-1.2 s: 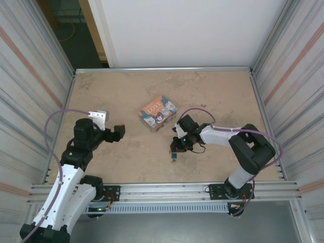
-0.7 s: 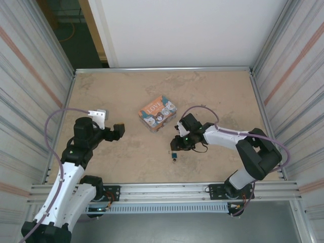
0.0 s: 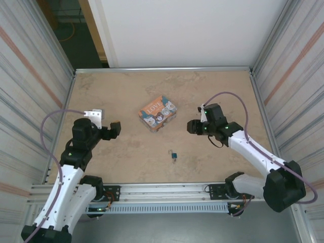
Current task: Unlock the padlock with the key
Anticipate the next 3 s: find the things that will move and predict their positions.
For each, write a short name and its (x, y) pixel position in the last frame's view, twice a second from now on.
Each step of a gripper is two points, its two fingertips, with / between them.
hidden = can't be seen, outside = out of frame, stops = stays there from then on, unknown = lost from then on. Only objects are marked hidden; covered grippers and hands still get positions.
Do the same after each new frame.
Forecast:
robot's left gripper: (99, 120)/(118, 122) (92, 119)/(112, 119) (85, 123)/(103, 120) (88, 122)/(107, 120) (94, 119)/(112, 119) (99, 113)/(116, 115) (102, 114)/(118, 116)
robot's right gripper: (189, 126)/(196, 126) (211, 119)/(228, 122) (219, 124)/(236, 127) (220, 116)/(237, 118) (216, 114)/(232, 114) (213, 112)/(229, 112) (216, 112)/(232, 113)

